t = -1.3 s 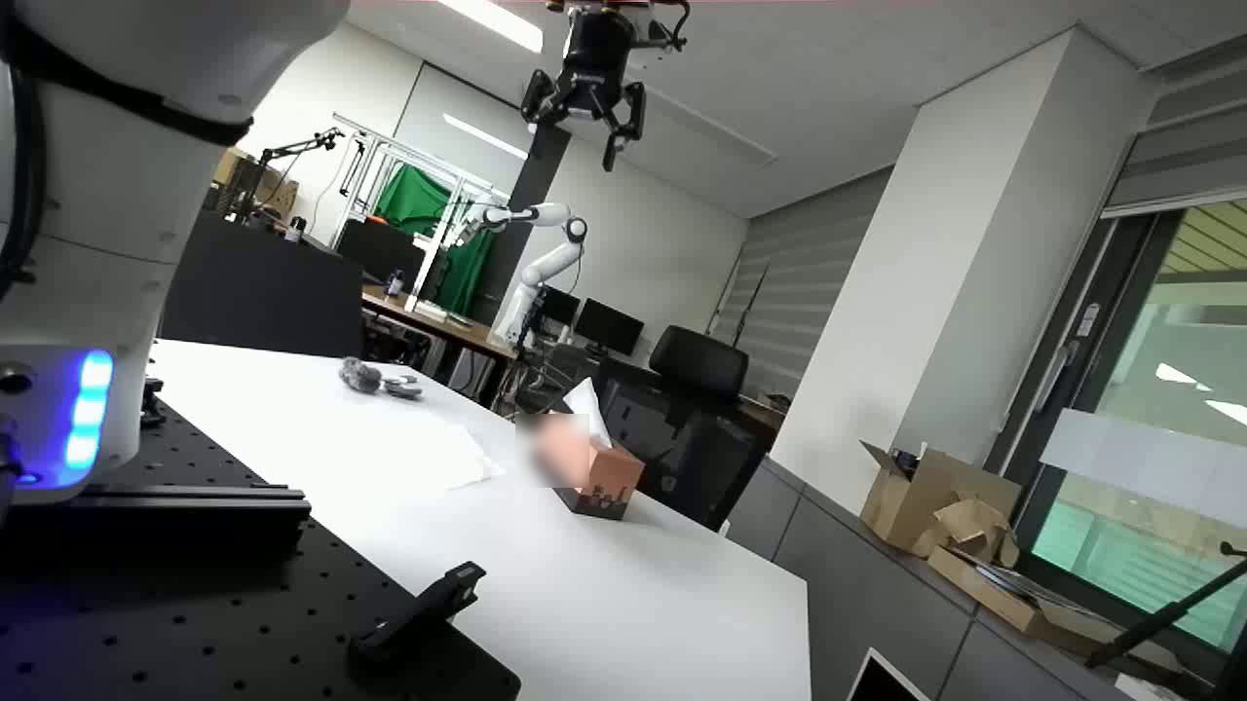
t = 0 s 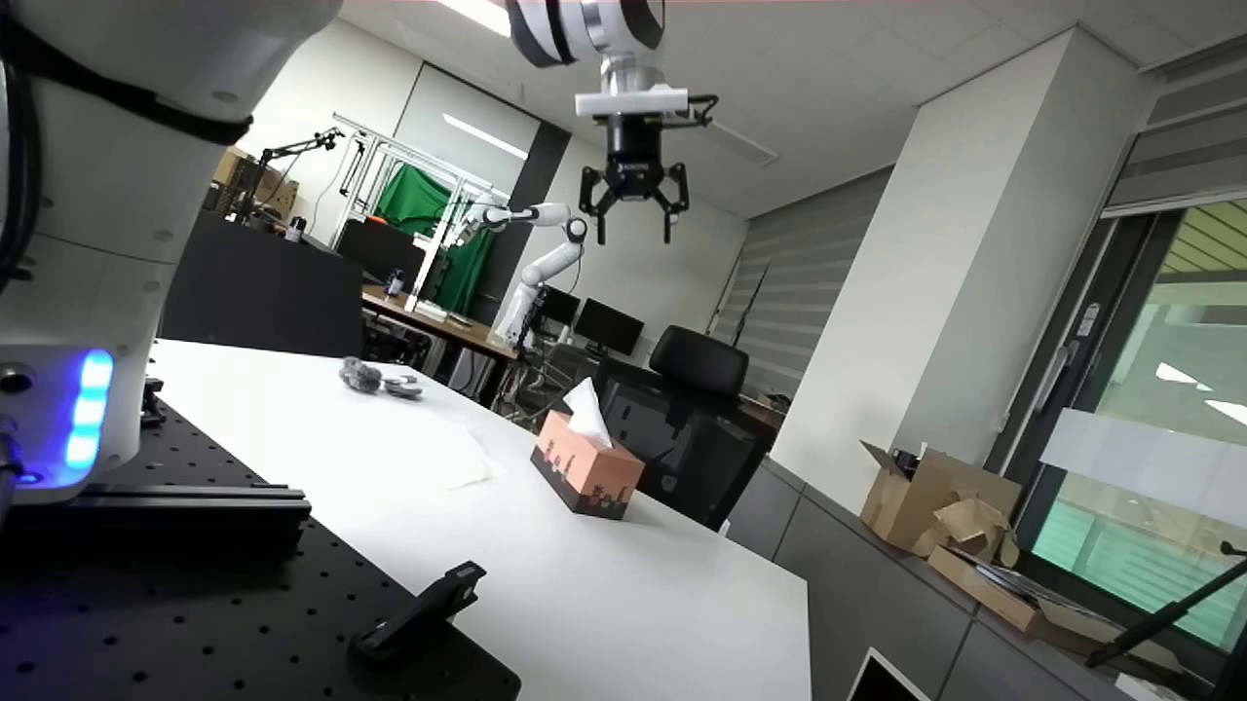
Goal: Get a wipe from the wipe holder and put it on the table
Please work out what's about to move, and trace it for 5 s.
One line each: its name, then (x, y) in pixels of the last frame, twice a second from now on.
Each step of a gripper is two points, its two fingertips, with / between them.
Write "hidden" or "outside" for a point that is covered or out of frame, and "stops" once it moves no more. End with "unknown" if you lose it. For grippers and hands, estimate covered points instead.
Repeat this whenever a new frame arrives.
white wipe: (586, 413) (586, 413) (586, 413) (586, 413) (586, 413) (586, 413) (586, 413) (587, 414) (589, 421) (591, 409) (588, 385)
gripper: (665, 241)/(605, 243) (713, 329)/(662, 335) (721, 349)/(672, 355) (720, 349)/(671, 355) (670, 381)/(626, 380) (603, 410)/(565, 407) (601, 400)/(565, 397) (609, 393)/(588, 393) (599, 422)/(596, 421) (608, 389)/(608, 389) (595, 327)/(595, 327)

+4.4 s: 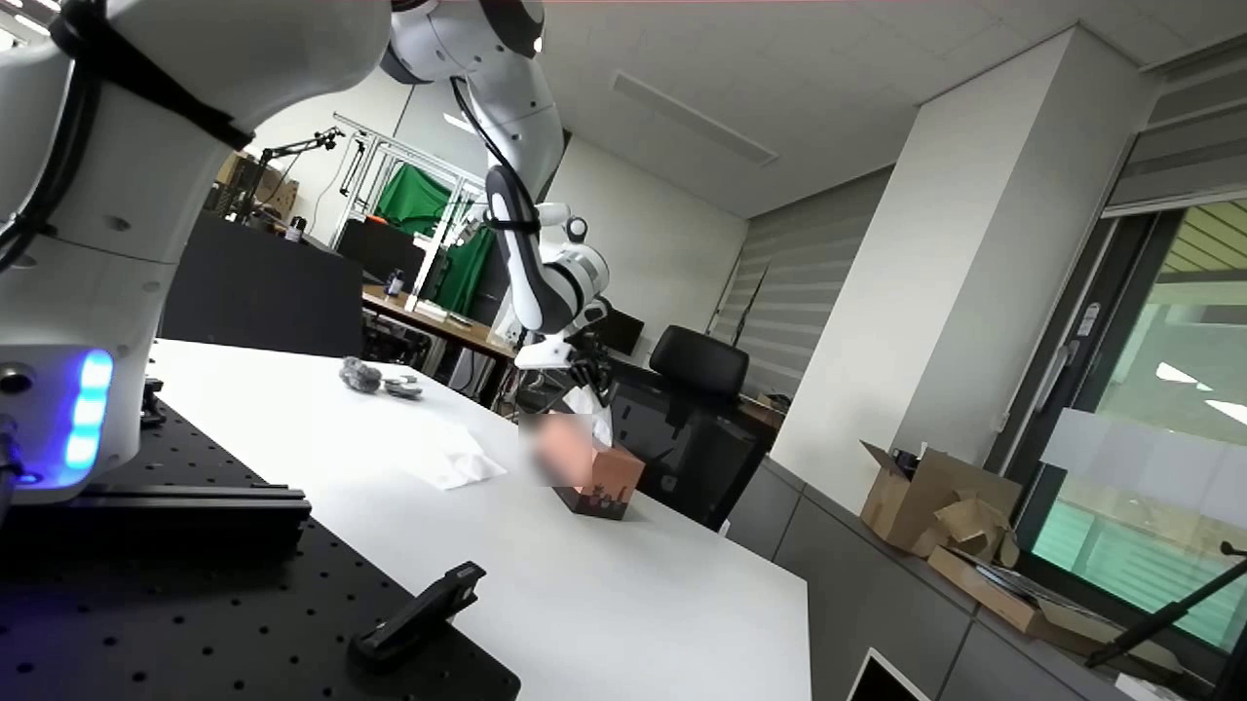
white wipe: (590, 415) (596, 387) (542, 383) (483, 380) (441, 390) (445, 421) (451, 419) (454, 414) (436, 393) (444, 382) (453, 393)
gripper: (605, 402)/(604, 402) (604, 339)/(603, 339) (541, 307)/(540, 307) (485, 326)/(485, 326) (472, 376)/(472, 376) (461, 396)/(460, 396) (461, 396)/(460, 396) (460, 395)/(459, 394) (437, 365)/(437, 364) (446, 343)/(446, 343) (442, 387)/(442, 386)

